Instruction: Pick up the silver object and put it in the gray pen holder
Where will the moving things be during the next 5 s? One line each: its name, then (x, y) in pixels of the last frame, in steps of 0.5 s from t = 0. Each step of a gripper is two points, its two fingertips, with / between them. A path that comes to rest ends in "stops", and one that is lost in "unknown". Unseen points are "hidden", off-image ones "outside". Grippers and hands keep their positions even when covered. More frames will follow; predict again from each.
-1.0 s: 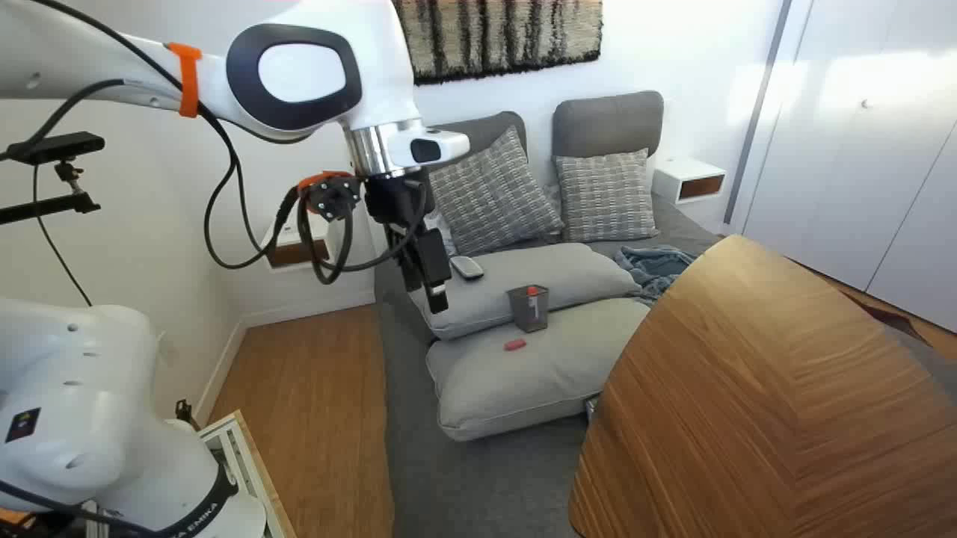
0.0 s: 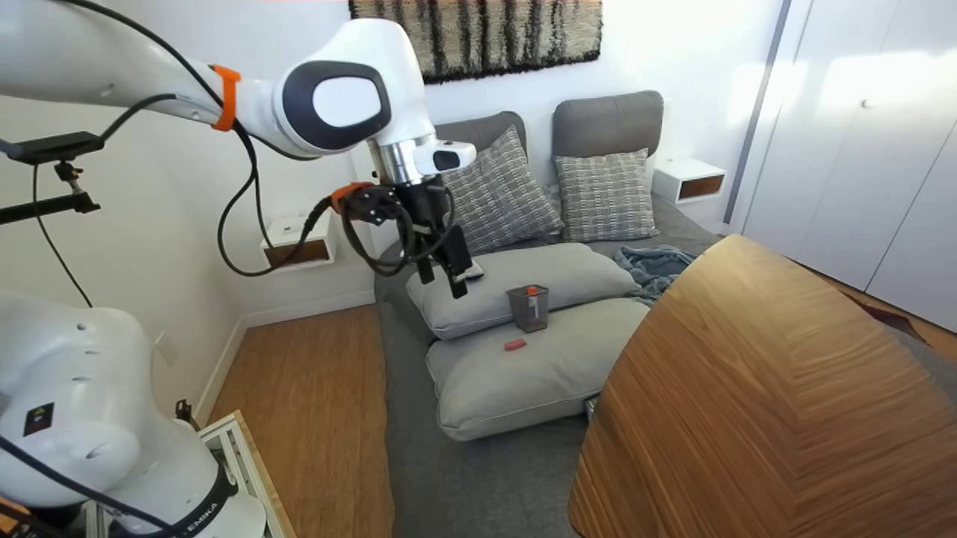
gripper: (462, 295)/(432, 283) (541, 276)/(499, 274) (555, 259)/(512, 262) (510, 246)/(471, 251) (503, 247)/(466, 252) (497, 250)/(463, 256) (489, 260)/(461, 268) (489, 266)/(463, 274) (489, 269)/(463, 276) stops

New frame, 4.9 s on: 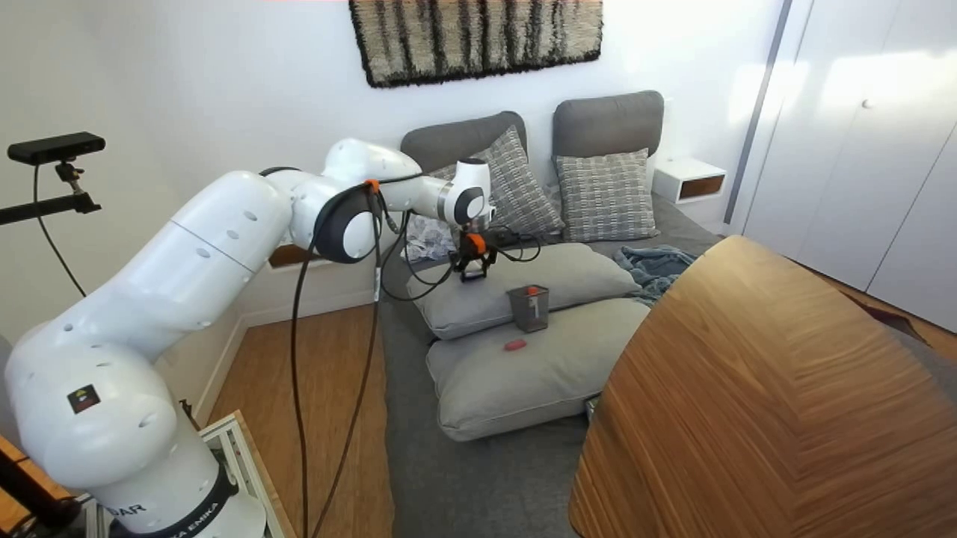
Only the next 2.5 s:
silver remote control: (470, 267) (480, 263) (492, 262) (515, 276) (525, 276) (523, 269)
gripper: (484, 277)/(465, 281) (501, 264)/(481, 272) (510, 257)/(486, 265) (530, 268)/(505, 277) (542, 253)/(520, 267) (535, 251)/(516, 266)

